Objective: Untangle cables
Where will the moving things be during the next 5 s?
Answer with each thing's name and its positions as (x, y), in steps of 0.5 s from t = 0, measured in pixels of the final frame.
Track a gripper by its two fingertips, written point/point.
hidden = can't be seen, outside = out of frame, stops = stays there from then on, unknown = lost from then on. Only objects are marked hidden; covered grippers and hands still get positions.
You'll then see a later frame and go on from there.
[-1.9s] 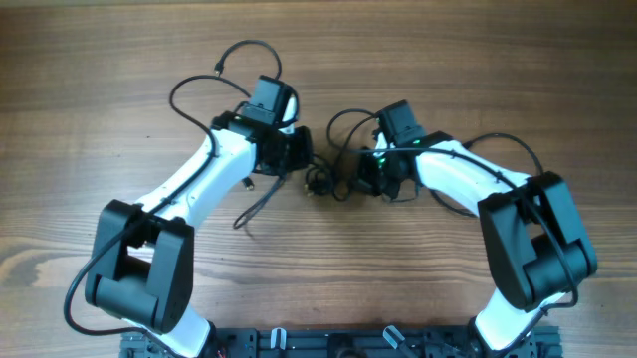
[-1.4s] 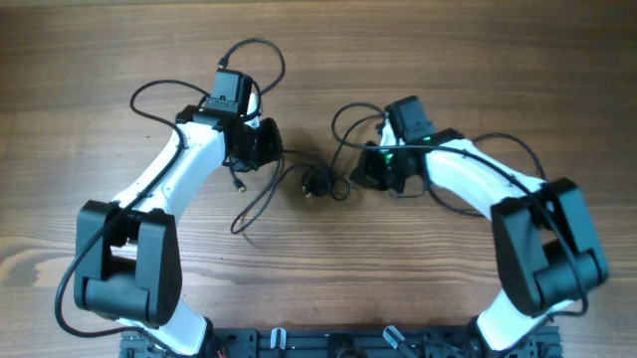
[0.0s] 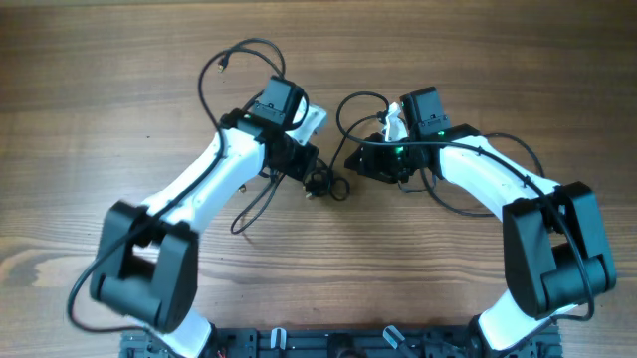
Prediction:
robot's left gripper: (299, 160)/(312, 167) (309, 168)/(321, 177) (312, 171)/(320, 177) (317, 173)/(317, 173) (311, 171)/(311, 171) (304, 167)/(305, 168) (304, 167)/(305, 168) (304, 167)/(305, 168) (306, 163)/(307, 163) stops
robot's right gripper: (346, 164)/(357, 170) (346, 167)/(357, 171) (343, 172)/(354, 176) (344, 174)/(355, 178) (337, 177)/(344, 179) (322, 185)/(323, 185) (313, 195)/(313, 196) (329, 166)/(329, 166) (333, 173)/(334, 173) (315, 190)/(315, 190) (311, 182)/(311, 182)

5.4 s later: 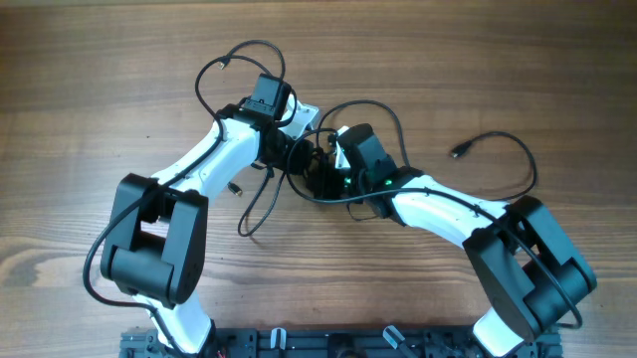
long black cable: (373, 131) (372, 130) (371, 129) (369, 127) (364, 124) (361, 122) (361, 122) (361, 123) (363, 127) (366, 130) (367, 132)
robot's left gripper: (306, 163)/(308, 163) (307, 162)/(307, 163) (307, 159)/(307, 159) (308, 155)/(308, 155) (308, 154)/(308, 154) (306, 156)/(306, 156) (306, 158)/(307, 158) (306, 158)/(307, 158) (307, 172)/(307, 172) (316, 174)/(317, 174) (322, 181)/(322, 181)
robot's right gripper: (307, 184)/(308, 184) (310, 186)/(310, 186) (311, 179)/(311, 179) (316, 165)/(316, 165) (323, 154)/(323, 154) (319, 140)/(319, 140) (335, 159)/(337, 159) (330, 174)/(331, 174) (338, 151)/(354, 156) (346, 156)/(364, 161) (359, 154)/(363, 155)

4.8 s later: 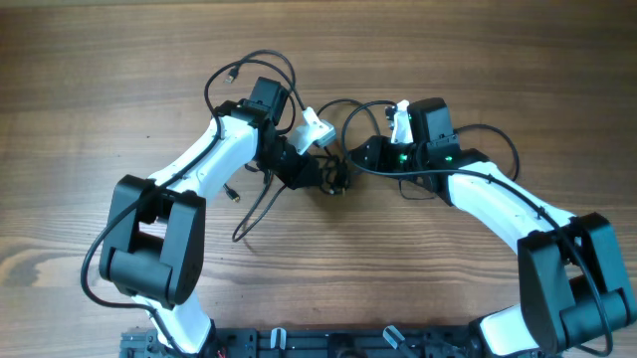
robot's left gripper: (321, 181)/(321, 181) (322, 180)/(322, 180) (329, 182)/(329, 182) (332, 182)/(332, 182) (324, 177)/(324, 177) (320, 175)/(320, 176) (317, 173)/(322, 178) (311, 166)/(329, 181) (295, 133)/(314, 136) (280, 148)/(296, 142) (284, 159)/(307, 140)
robot's right gripper: (354, 155)/(364, 157) (360, 142)/(361, 142) (381, 152)/(381, 152) (395, 155)/(395, 156) (397, 132)/(400, 134) (403, 118)/(408, 120) (384, 133)/(394, 137) (378, 141)/(389, 145) (376, 143)/(387, 147) (375, 145)/(387, 150) (373, 148)/(385, 153)

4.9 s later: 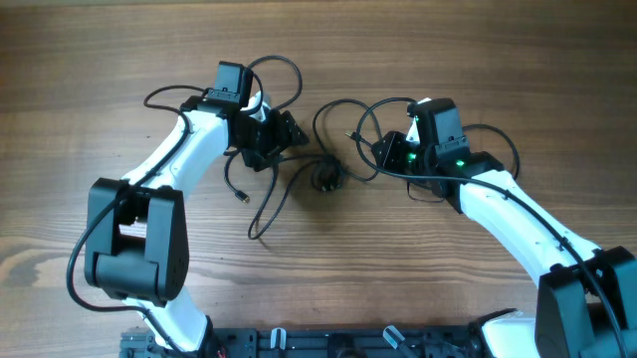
long black cable: (365, 130) (365, 130) (365, 130) (365, 130) (370, 130) (386, 140) (391, 143) (383, 140) (370, 136) (350, 134) (343, 133)
short black cable: (286, 183) (286, 183) (286, 183) (285, 184) (285, 188) (285, 193) (283, 195) (278, 195) (269, 195) (250, 194) (242, 195)
robot's left gripper: (283, 157)/(307, 140) (277, 171)/(294, 142) (276, 181)/(290, 154) (279, 169)/(290, 145) (287, 157)/(287, 156) (315, 137)/(317, 136) (320, 136)/(320, 136) (293, 129)/(293, 129) (258, 124)/(258, 124) (215, 125)/(215, 125) (232, 125)/(232, 125)
robot's right gripper: (373, 148)/(385, 153) (372, 146)/(385, 151) (371, 146)/(384, 151) (366, 149)/(378, 153) (361, 147)/(379, 153) (347, 147)/(374, 154) (324, 171)/(354, 175) (335, 168)/(338, 169) (328, 163)/(330, 163) (326, 164)/(349, 170) (326, 127)/(359, 136)

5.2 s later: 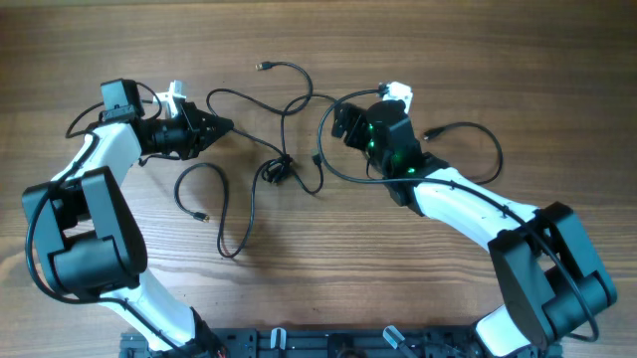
long black cable: (344, 133) (351, 135) (356, 136) (356, 136) (356, 136) (357, 136) (358, 135) (350, 130) (347, 129) (335, 130) (340, 133)
short black cable: (243, 195) (247, 197) (251, 199) (251, 199) (251, 199) (251, 199) (250, 195) (247, 183) (244, 182) (234, 183) (235, 183)
robot's left gripper: (232, 125)/(232, 125) (240, 125)/(240, 125) (261, 126)/(261, 126) (261, 126)/(261, 126) (261, 126)/(261, 126) (263, 127)/(263, 127) (264, 127)/(264, 127) (232, 126)/(232, 126) (225, 129)/(225, 129) (200, 142)/(200, 142) (193, 143)/(193, 143)
robot's right gripper: (338, 106)/(374, 118) (313, 102)/(347, 104) (303, 130)/(333, 131) (299, 138)/(323, 141) (292, 143)/(314, 145) (296, 143)/(315, 145) (310, 142)/(310, 142) (332, 142)/(333, 142) (343, 141)/(344, 141) (343, 142)/(343, 142) (387, 131)/(387, 131)

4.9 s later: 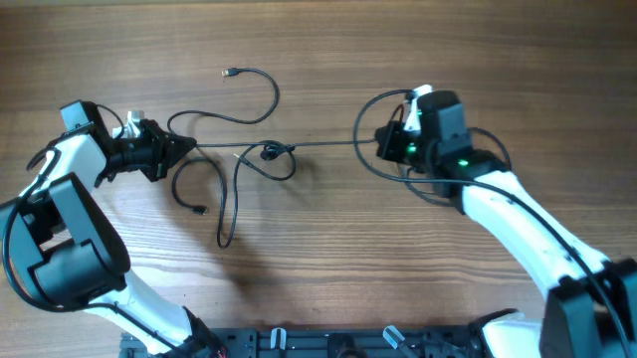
long black cable: (336, 131) (356, 139) (356, 134) stops
short black cable: (230, 181) (254, 191) (259, 187) stops
robot's left gripper: (193, 144)/(193, 144) (179, 158)/(189, 129) (216, 144)/(224, 118) (238, 139)/(244, 131) (252, 151)/(265, 145) (251, 183)/(266, 172) (249, 197)/(266, 181) (260, 208)/(276, 195) (271, 202)/(272, 202) (280, 204)/(280, 204) (281, 204)/(281, 203)
robot's right gripper: (381, 133)/(381, 133) (412, 125)/(412, 125) (389, 134)/(413, 146) (364, 146)/(375, 155) (322, 150)/(333, 159) (318, 142)/(328, 153) (311, 144)/(322, 154) (311, 145)/(322, 156) (307, 147)/(318, 159) (301, 153)/(312, 165) (312, 156)/(312, 157)

